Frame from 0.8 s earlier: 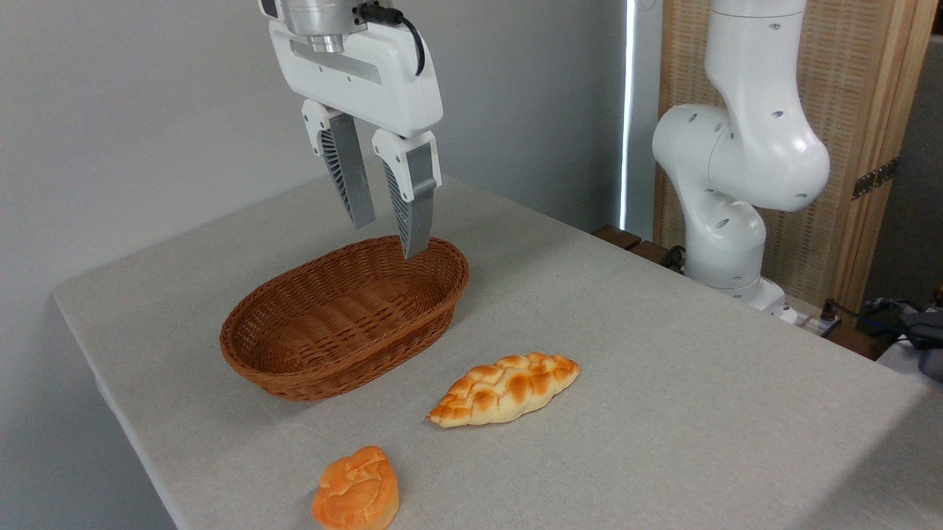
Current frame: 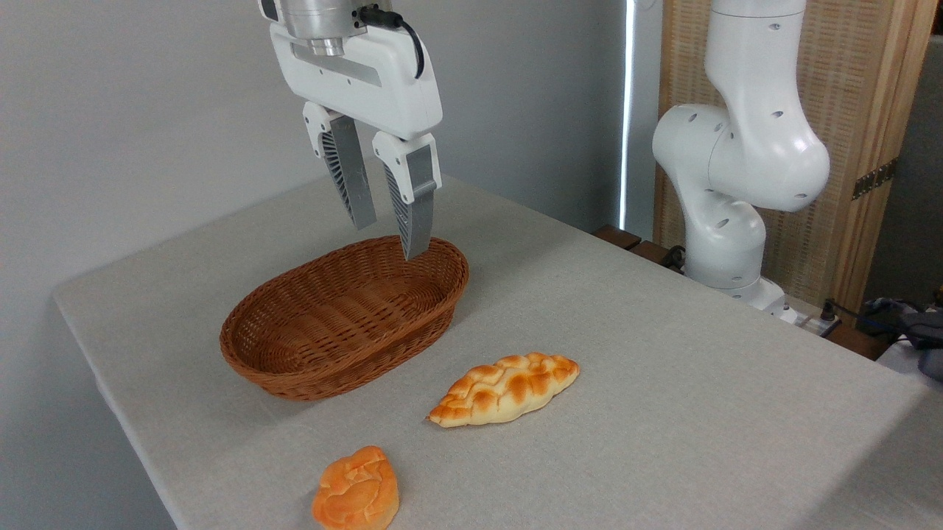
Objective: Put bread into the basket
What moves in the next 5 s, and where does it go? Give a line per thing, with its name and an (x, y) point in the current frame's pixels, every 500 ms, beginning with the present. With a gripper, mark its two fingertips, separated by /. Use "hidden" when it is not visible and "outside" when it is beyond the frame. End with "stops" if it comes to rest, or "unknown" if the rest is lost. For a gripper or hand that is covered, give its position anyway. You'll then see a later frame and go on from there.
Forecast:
long braided bread: (504, 390) (504, 390) (504, 390) (504, 390) (504, 390) (504, 390) (503, 391) (501, 395) (498, 394) (494, 393) (432, 344)
white gripper with grey fingers: (364, 225)/(415, 256) (401, 261)/(450, 293) (438, 297)/(485, 330) (475, 328)/(518, 363) (504, 341)/(538, 380) (510, 355)/(542, 394) (507, 369)/(537, 406) (500, 380)/(526, 412) (496, 378)/(520, 408) (493, 377)/(514, 403) (432, 326)/(455, 351)

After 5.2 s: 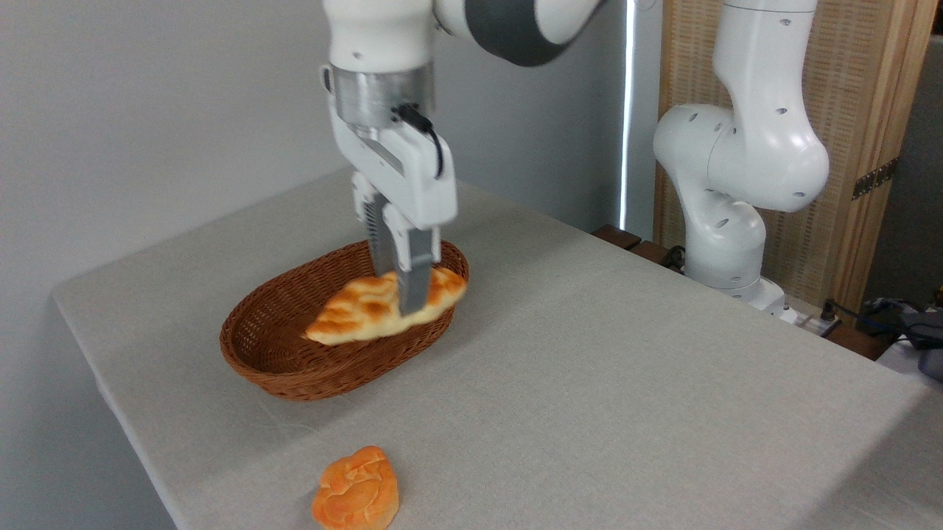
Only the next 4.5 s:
long braided bread: (386, 306) (341, 289) (333, 314) (332, 316) (345, 337) stops
white gripper with grey fingers: (387, 286)/(413, 312) (340, 270)/(365, 292) (328, 294)/(354, 317) (327, 294)/(356, 320) (322, 291)/(359, 320) (313, 282)/(351, 311) (326, 252)/(375, 284) (334, 242)/(389, 273) (337, 240)/(393, 270) (349, 238)/(400, 270)

